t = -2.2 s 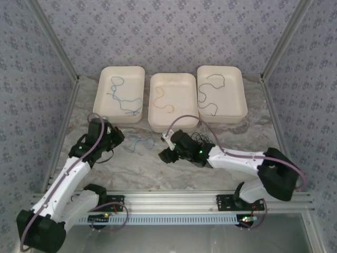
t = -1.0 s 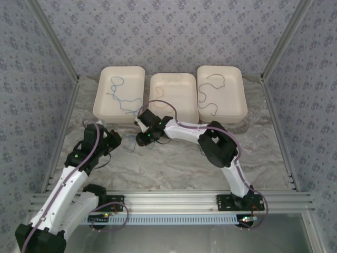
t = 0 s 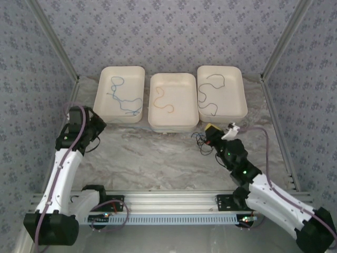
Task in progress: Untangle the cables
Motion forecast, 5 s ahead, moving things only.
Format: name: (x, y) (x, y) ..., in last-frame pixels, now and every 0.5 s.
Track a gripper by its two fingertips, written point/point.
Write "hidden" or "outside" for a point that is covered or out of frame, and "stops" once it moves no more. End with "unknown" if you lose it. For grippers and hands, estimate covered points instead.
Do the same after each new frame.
blue cable: (152, 128) (143, 118) (134, 108) (125, 101) (122, 104) (128, 104) stops
black cable: (203, 143) (203, 143) (203, 143) (203, 143) (203, 143) (203, 143) (203, 143) (203, 143) (203, 143) (204, 134) (206, 120)
thin black cable: (201, 140) (201, 140) (201, 140) (201, 140) (201, 140) (201, 140) (201, 140) (201, 140) (201, 140) (202, 136) (201, 129)
robot's left gripper: (100, 123)/(101, 123) (102, 124)/(102, 123) (101, 99)/(101, 99) (96, 91)/(97, 91) (92, 90)/(92, 89) (107, 82)/(113, 78) (108, 77)/(120, 70) (125, 112)/(136, 106) (133, 121)/(144, 117) (146, 132)/(156, 129) (175, 141)/(185, 140)
robot's right gripper: (208, 125)/(208, 125) (234, 114)/(234, 114) (180, 87)/(180, 87) (134, 70)/(134, 70) (125, 87)/(136, 88) (143, 80)/(156, 80) (193, 125)/(205, 125) (200, 141)/(211, 139) (202, 137)/(207, 136) (206, 127)/(206, 127) (214, 117)/(214, 117)

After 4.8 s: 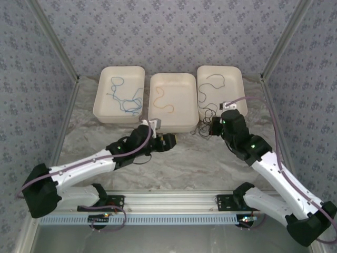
black cable: (207, 121) (204, 119) (203, 118) (203, 117) (203, 116) (209, 116) (238, 111) (225, 111) (203, 118) (209, 106) (216, 96)
thin black cable: (202, 130) (200, 129) (199, 128) (176, 125) (153, 123) (134, 125) (113, 131) (130, 142) (138, 154) stops
robot's left gripper: (165, 140)/(175, 139) (183, 138)/(192, 138) (189, 133)/(197, 134) (193, 127)/(193, 127) (146, 123)/(146, 123) (120, 126)/(120, 126) (97, 132)/(97, 132) (128, 142)/(134, 140) (141, 142)/(152, 141) (150, 138)/(160, 139) (143, 138)/(152, 138)
robot's right gripper: (215, 118)/(215, 118) (212, 117)/(212, 117) (212, 116)/(212, 116) (214, 115)/(214, 115) (242, 110)/(242, 110) (247, 112)/(247, 112) (261, 103)/(261, 103) (244, 100)/(244, 100) (218, 107)/(218, 107) (231, 87)/(231, 87) (241, 61)/(241, 61)

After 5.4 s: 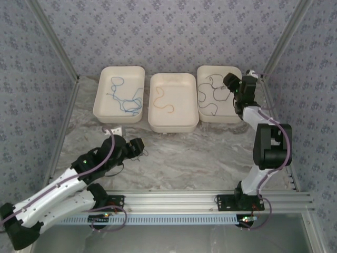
thin black cable: (137, 154) (137, 154) (137, 154) (137, 153) (135, 153) (135, 143) (149, 140) (172, 146) (186, 142) (201, 140) (210, 139)
robot's left gripper: (130, 145)/(141, 142) (121, 152)/(126, 145) (128, 150)/(131, 145) (129, 148)/(130, 148) (127, 148)/(127, 148) (123, 145)/(123, 144) (104, 127)/(104, 127) (124, 137)/(125, 136) (153, 155)/(159, 154) (183, 158)/(193, 156) (184, 154)/(192, 153)
robot's right gripper: (230, 75)/(239, 82) (211, 82)/(221, 84) (175, 138)/(183, 135) (155, 151)/(164, 147) (139, 152)/(145, 148) (146, 150)/(146, 150) (174, 126)/(174, 126) (179, 136)/(180, 136) (197, 131)/(197, 130) (221, 136)/(222, 136) (224, 137)/(224, 137)

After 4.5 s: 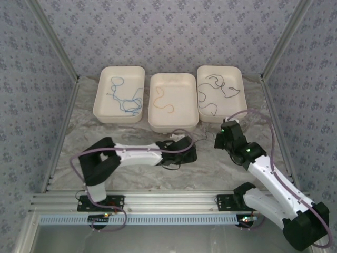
thin black cable: (201, 140) (210, 139) (203, 144) (184, 150) (185, 150) (183, 147) (181, 136) (184, 127) (188, 119) (196, 109) (221, 94)
robot's left gripper: (183, 158)/(193, 156) (184, 154)/(191, 153) (170, 152)/(171, 152) (142, 148)/(142, 148) (142, 149)/(142, 149) (140, 149)/(141, 149) (125, 149)/(125, 149) (115, 153)/(115, 153) (113, 156)/(114, 156) (131, 146)/(132, 146) (214, 95)/(214, 95)
robot's right gripper: (222, 136)/(222, 136) (224, 137)/(224, 137) (217, 143)/(217, 143) (202, 144)/(216, 146) (205, 141)/(213, 143) (207, 142)/(207, 142) (226, 115)/(226, 115) (253, 88)/(253, 88) (262, 81)/(262, 81) (259, 69)/(259, 69) (247, 49)/(247, 49)

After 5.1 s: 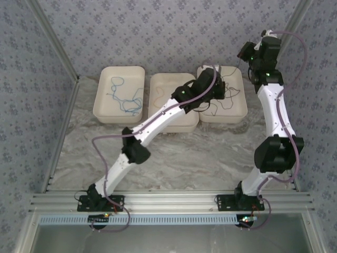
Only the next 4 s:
thin black cable: (226, 91) (220, 100) (218, 103) stops
robot's left gripper: (221, 88)/(221, 88) (212, 104)/(219, 102) (211, 104)/(221, 104) (140, 116)/(160, 112) (82, 147)/(104, 139) (83, 141)/(103, 135) (92, 125)/(111, 122) (89, 123)/(108, 119) (90, 123)/(108, 120)
robot's right gripper: (247, 46)/(247, 46) (231, 59)/(238, 63) (235, 56)/(244, 61) (239, 102)/(259, 110) (237, 138)/(257, 145) (238, 133)/(257, 137) (235, 122)/(254, 125) (232, 121)/(250, 123) (222, 122)/(240, 122)

